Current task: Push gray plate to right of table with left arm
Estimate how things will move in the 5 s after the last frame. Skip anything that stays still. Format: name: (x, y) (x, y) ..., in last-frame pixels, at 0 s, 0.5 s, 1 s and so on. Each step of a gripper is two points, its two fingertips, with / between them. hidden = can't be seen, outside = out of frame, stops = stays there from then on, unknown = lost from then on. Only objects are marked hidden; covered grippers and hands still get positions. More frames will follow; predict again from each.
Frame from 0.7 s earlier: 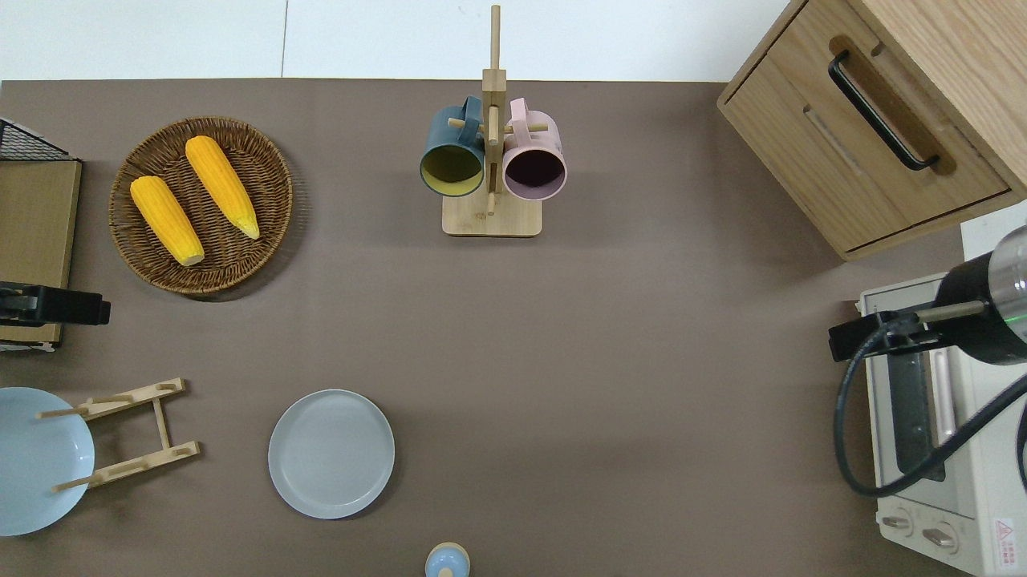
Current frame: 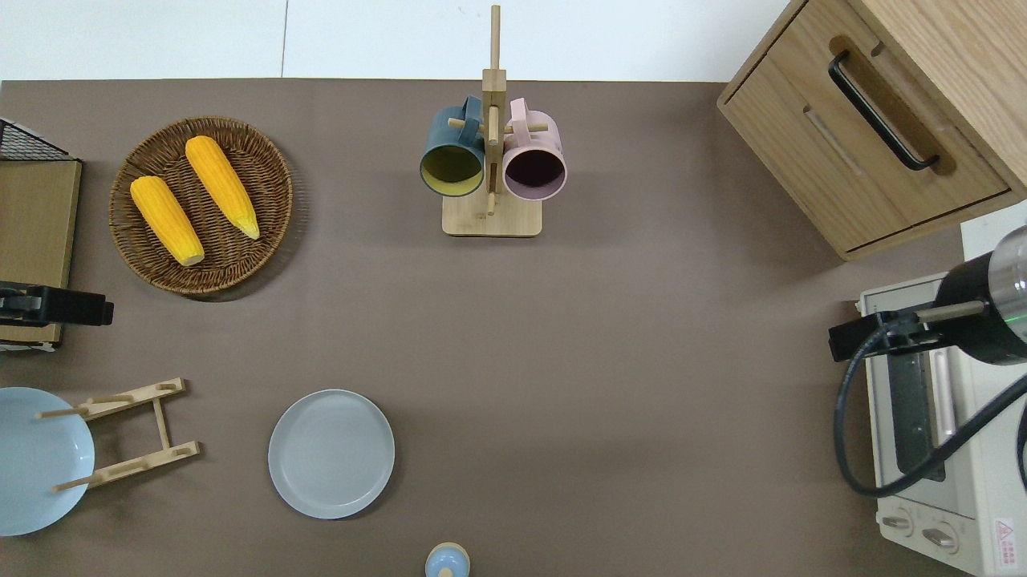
gray plate: (331, 454) (331, 454) (331, 454) (331, 454) (331, 454) (331, 454) (331, 454) (331, 454) (332, 452) (356, 442) (415, 427)
robot's left gripper: (108, 315)/(18, 311) (115, 328)/(27, 325) (144, 356)/(62, 353) (208, 394)/(133, 392) (266, 417)/(202, 415) (289, 438)/(229, 434) (298, 442)/(240, 439) (300, 442)/(250, 440) (280, 439)/(275, 439) (293, 437)/(293, 437) (357, 429)/(356, 429)

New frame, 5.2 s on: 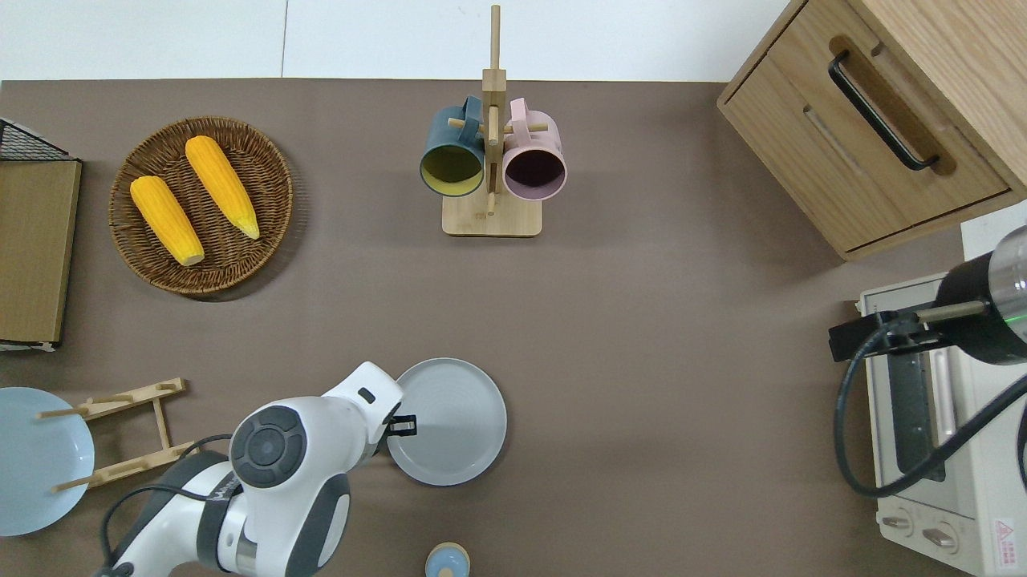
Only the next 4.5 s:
gray plate: (444, 422) (516, 415) (585, 411) (640, 403) (653, 400) stops
robot's left gripper: (388, 425)/(387, 425) (458, 421)/(458, 421) (528, 422)/(528, 422) (583, 417)/(583, 417) (598, 413)/(598, 413) (613, 403)/(579, 413) (602, 389)/(546, 402) (563, 402)/(502, 407) (473, 388)/(409, 392) (349, 350)/(281, 352)

